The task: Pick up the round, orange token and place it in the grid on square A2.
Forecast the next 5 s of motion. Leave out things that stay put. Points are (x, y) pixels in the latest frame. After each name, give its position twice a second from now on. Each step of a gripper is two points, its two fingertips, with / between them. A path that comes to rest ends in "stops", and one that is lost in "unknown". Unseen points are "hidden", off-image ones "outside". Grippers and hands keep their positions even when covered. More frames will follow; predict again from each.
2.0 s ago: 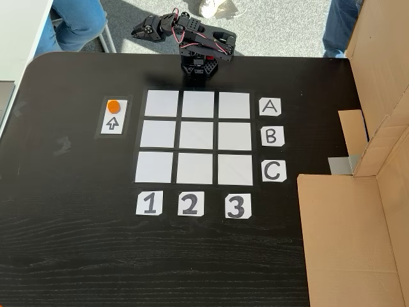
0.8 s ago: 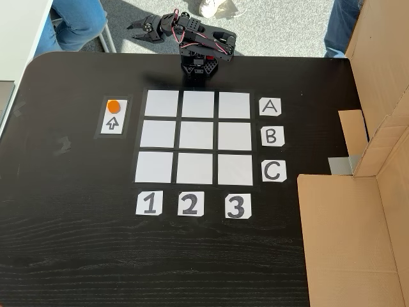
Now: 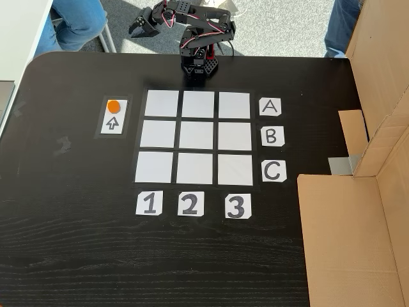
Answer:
gripper: (131, 36)/(130, 36) (117, 34)/(117, 34) (108, 38)/(107, 38) (104, 50)/(104, 50) (102, 67)/(101, 67) (107, 81)/(107, 81) (107, 86)/(105, 88) (110, 91)/(100, 100) (116, 100)/(106, 111) (118, 104)/(108, 116) (118, 107)/(114, 111)

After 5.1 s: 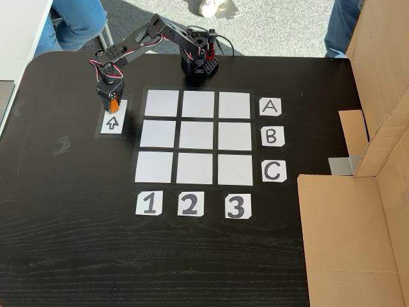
round orange token: (113, 106) (100, 87) (114, 72) (153, 80) (182, 85) (194, 90) (196, 93) (197, 97) (197, 99) stops
gripper: (118, 107)/(113, 111) (104, 89)/(99, 92) (115, 72)/(114, 77) (152, 83)/(156, 87) (184, 88)/(191, 90) (192, 91)/(199, 93) (195, 95)/(201, 97) (195, 98)/(201, 100) (193, 99)/(208, 104) (192, 98)/(214, 106) (168, 93)/(185, 107)

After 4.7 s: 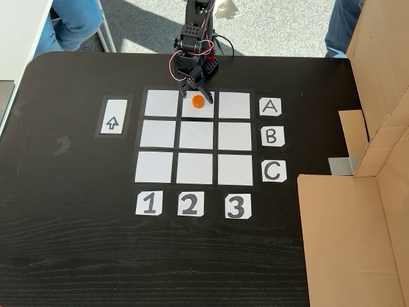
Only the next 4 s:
gripper: (187, 97)/(208, 107) (145, 84)/(156, 99) (102, 7)/(98, 1) outside (124, 25)/(124, 24) (129, 37)/(128, 36) stops

